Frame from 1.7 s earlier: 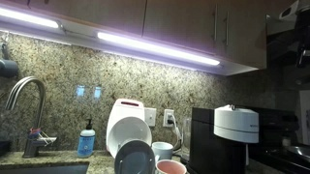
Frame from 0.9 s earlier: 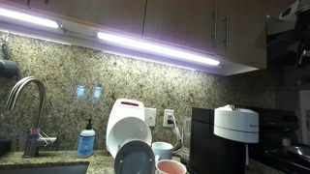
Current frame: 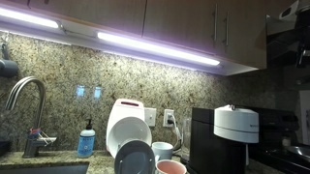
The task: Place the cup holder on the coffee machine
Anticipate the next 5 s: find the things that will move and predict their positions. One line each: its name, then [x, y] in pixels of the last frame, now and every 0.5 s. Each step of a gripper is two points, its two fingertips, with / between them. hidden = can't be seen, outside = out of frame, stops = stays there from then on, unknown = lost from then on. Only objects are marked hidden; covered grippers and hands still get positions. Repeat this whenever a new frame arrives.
gripper: [298, 67]/[305, 63] [295, 72]/[301, 69] [281, 81]/[284, 79] [274, 86]/[272, 86] [284, 96]/[285, 97] [298, 105]/outside outside outside outside outside outside

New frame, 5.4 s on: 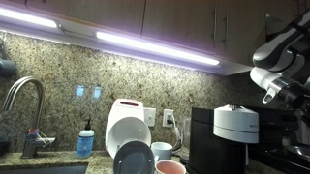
gripper: outside outside [301, 145]/[308, 128] [302, 153]/[308, 138] [303, 156]/[308, 141] outside/[303, 161] outside/[287, 168] outside outside outside outside

